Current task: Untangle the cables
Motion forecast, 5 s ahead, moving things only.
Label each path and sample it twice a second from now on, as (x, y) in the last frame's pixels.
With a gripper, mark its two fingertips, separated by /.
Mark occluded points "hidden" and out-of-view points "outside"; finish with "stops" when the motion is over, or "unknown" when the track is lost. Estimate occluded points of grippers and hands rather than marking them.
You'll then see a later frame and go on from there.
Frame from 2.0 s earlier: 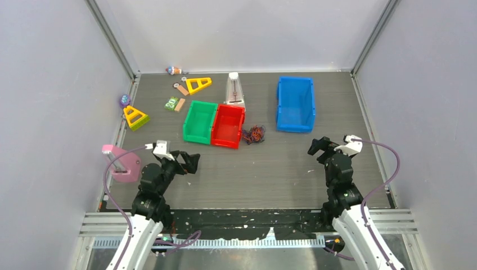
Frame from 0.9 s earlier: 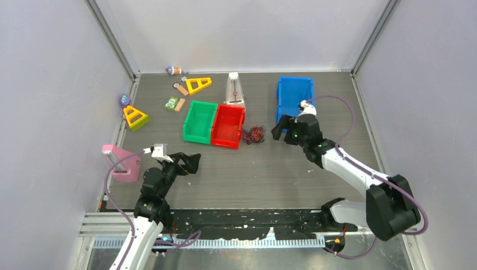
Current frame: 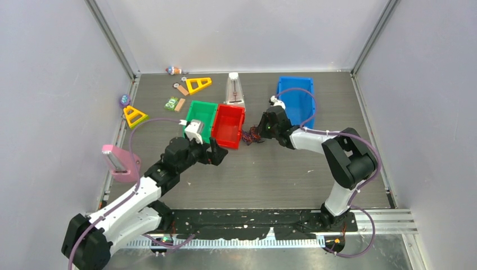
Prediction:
green bin: (200, 122) (200, 122) (200, 123) (182, 122) stops
red bin: (228, 126) (228, 126) (227, 128) (210, 121) stops
orange cable: (253, 135) (273, 134) (290, 136) (292, 139) (274, 144) (261, 143) (259, 153) (258, 149) (265, 148) (273, 148) (266, 149)
purple cable: (250, 136) (270, 135) (286, 138) (287, 141) (269, 147) (257, 148) (256, 155) (256, 150) (262, 148) (268, 146) (262, 148)
thin black cable: (252, 136) (271, 135) (287, 137) (288, 140) (271, 147) (258, 146) (256, 154) (256, 150) (255, 150) (255, 151) (254, 159)
thin black cable: (253, 135) (272, 134) (288, 137) (289, 140) (272, 146) (259, 145) (258, 153) (257, 149) (263, 147) (270, 146) (265, 148)
robot's left gripper: (210, 145)/(227, 150) (231, 128)/(248, 133) (248, 122)/(265, 126) (227, 108)/(245, 108) (231, 120)/(248, 124) (239, 147)/(251, 154) (243, 146)/(254, 152) (246, 148)/(253, 151) (234, 148)/(235, 148) (219, 142)/(227, 144) (238, 142)/(253, 150)
robot's right gripper: (256, 131)/(258, 131) (278, 129)/(279, 130) (296, 131)/(297, 131) (297, 135)/(298, 135) (276, 139)/(277, 139) (262, 138)/(263, 138) (259, 147)/(260, 147) (258, 142)/(259, 142) (278, 136)/(278, 136) (281, 140)/(282, 140) (270, 139)/(270, 139)

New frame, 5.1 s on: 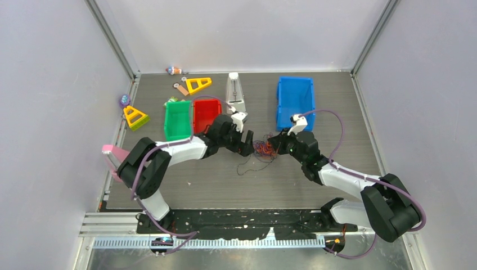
orange cable: (265, 149) (268, 149) (290, 149) (304, 150) (301, 148) (294, 147) stops
purple cable: (262, 148) (263, 148) (287, 147) (302, 147) (296, 145) (288, 145) stops
thin black cable: (254, 160) (252, 155) (237, 148) (203, 146) (180, 140) (180, 110) (171, 88) (174, 86) (191, 105) (196, 109) (202, 122)
thin black cable: (265, 148) (265, 148) (288, 148) (303, 148) (299, 147) (291, 146) stops
robot's left gripper: (240, 143)/(254, 150) (244, 156)/(244, 156) (204, 141)/(205, 141) (169, 126)/(170, 125) (175, 110)/(175, 110) (172, 83)/(172, 83) (157, 60)/(158, 59) (162, 69)/(163, 69) (171, 70)/(171, 70) (185, 76)/(186, 76) (192, 104)/(193, 104)
robot's right gripper: (270, 139)/(270, 139) (274, 139)/(275, 139) (312, 139)/(313, 139) (325, 143)/(326, 144) (308, 139)/(309, 140) (301, 138)/(302, 138) stops

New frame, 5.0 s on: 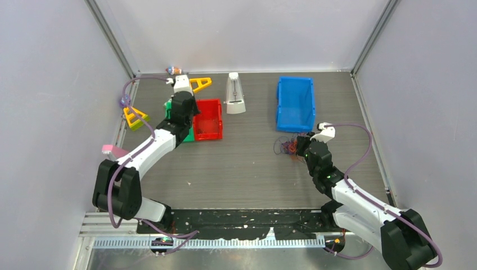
orange cable: (293, 148) (293, 148) (293, 148) (293, 148) (293, 148) (293, 148) (291, 148) (279, 150) (256, 157) stops
purple cable: (287, 145) (287, 145) (287, 145) (287, 145) (287, 145) (287, 145) (285, 146) (273, 148) (250, 160) stops
thin black cable: (290, 146) (290, 146) (290, 146) (290, 146) (290, 146) (290, 146) (288, 146) (276, 149) (256, 157) stops
robot's left gripper: (192, 101)/(192, 101) (190, 89)/(190, 89) (198, 95)/(198, 95) (205, 109)/(206, 109) (211, 119)/(212, 119) (209, 124)/(209, 124) (206, 116)/(212, 117) (206, 122)/(218, 124) (228, 139)/(243, 147) (236, 148)/(248, 156) (244, 153)/(252, 158)
robot's right gripper: (299, 137)/(300, 137) (299, 137)/(300, 137) (299, 137)/(300, 137) (299, 137)/(300, 137) (299, 137)/(300, 137) (299, 137)/(300, 137) (299, 138)/(300, 138) (284, 141)/(285, 141) (264, 142)/(276, 138) (268, 146)/(278, 144) (257, 154)/(266, 152)

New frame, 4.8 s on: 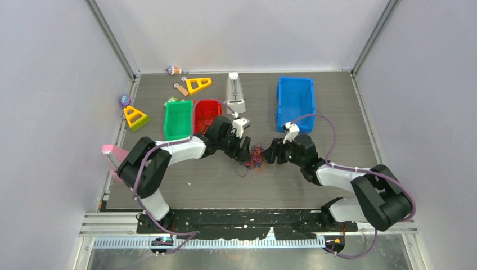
orange cable: (256, 157) (254, 154) (248, 150) (242, 145) (251, 147) (255, 149) (256, 147) (258, 146) (256, 145) (255, 147) (259, 147)
purple cable: (250, 160) (247, 158) (243, 154) (237, 150) (245, 153) (249, 156) (250, 155) stops
thin black cable: (256, 157) (254, 154) (250, 150) (246, 146) (252, 151) stops
robot's left gripper: (242, 152)/(251, 158) (248, 157)/(249, 157) (233, 147)/(234, 147) (233, 145)/(233, 145) (244, 150)/(244, 151) (248, 150)/(248, 150) (235, 143)/(236, 143) (234, 143)/(244, 149) (245, 150)/(252, 156) (251, 154)/(251, 154) (255, 158)/(255, 159)
robot's right gripper: (261, 154)/(270, 151) (257, 151)/(258, 151) (276, 139)/(277, 139) (275, 141)/(282, 141) (254, 148)/(265, 143) (257, 150)/(258, 149) (278, 140)/(279, 140) (267, 145)/(268, 145) (255, 149)/(256, 148) (255, 148)/(265, 142) (263, 145)/(264, 144)

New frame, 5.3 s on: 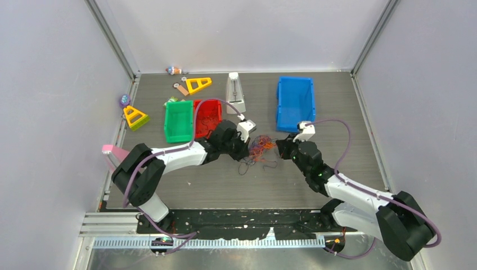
orange cable: (261, 148) (266, 142) (249, 145) (254, 149) (256, 153) (257, 154) (256, 153) (245, 144) (232, 141) stops
purple cable: (254, 153) (252, 146) (241, 148) (247, 151) (250, 153) (250, 154) (248, 152) (235, 144) (222, 142) (225, 144) (227, 145)
thin black cable: (256, 153) (259, 146) (250, 145) (253, 148) (255, 152) (254, 154) (254, 153) (257, 142) (263, 141) (258, 147) (246, 153)
robot's left gripper: (248, 153)/(248, 153) (238, 142)/(238, 142) (233, 147)/(234, 147) (243, 150)/(244, 151) (246, 153)/(247, 153) (246, 153)/(246, 154) (246, 153)/(246, 154) (220, 141)/(220, 141) (206, 136)/(207, 136) (213, 140)/(214, 140) (218, 142)/(219, 142)
robot's right gripper: (278, 141)/(279, 141) (293, 140)/(294, 141) (277, 141)/(293, 141) (269, 142)/(285, 139) (261, 148)/(273, 144) (265, 146)/(275, 144) (264, 146)/(266, 146) (292, 137)/(293, 137) (313, 140)/(314, 140) (300, 139)/(301, 139) (267, 145)/(285, 141)

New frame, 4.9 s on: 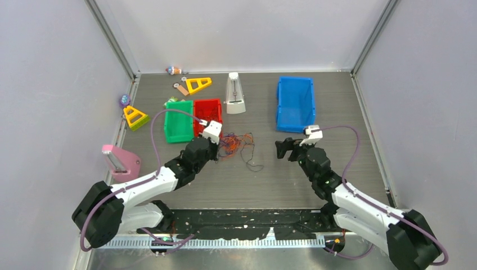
orange cable: (233, 143) (233, 143) (233, 144) (234, 143) (237, 140) (232, 141) (208, 147) (223, 146) (244, 150) (235, 150) (236, 150)
purple cable: (227, 145) (227, 146) (227, 146) (228, 145) (224, 142) (217, 143) (203, 143) (218, 143) (238, 147) (225, 150) (229, 149)
thin black cable: (247, 154) (243, 153) (239, 151) (243, 147) (272, 137) (296, 133) (303, 134) (284, 133) (287, 122) (282, 104) (284, 97)
robot's left gripper: (217, 141)/(218, 141) (219, 142)/(219, 142) (219, 142)/(220, 142) (219, 142)/(220, 142) (204, 137)/(205, 137) (185, 138)/(186, 138) (170, 142)/(171, 141) (208, 140)/(209, 140) (229, 140)/(240, 149) (243, 125)/(255, 142) (262, 137)/(269, 148)
robot's right gripper: (276, 142)/(295, 140) (253, 151)/(269, 144) (237, 168)/(254, 158) (253, 165)/(256, 164) (306, 143)/(307, 143) (356, 135)/(357, 136) (370, 140)/(370, 141) (329, 125)/(330, 125) (317, 105)/(317, 105) (315, 87)/(315, 87) (312, 83)/(313, 83)

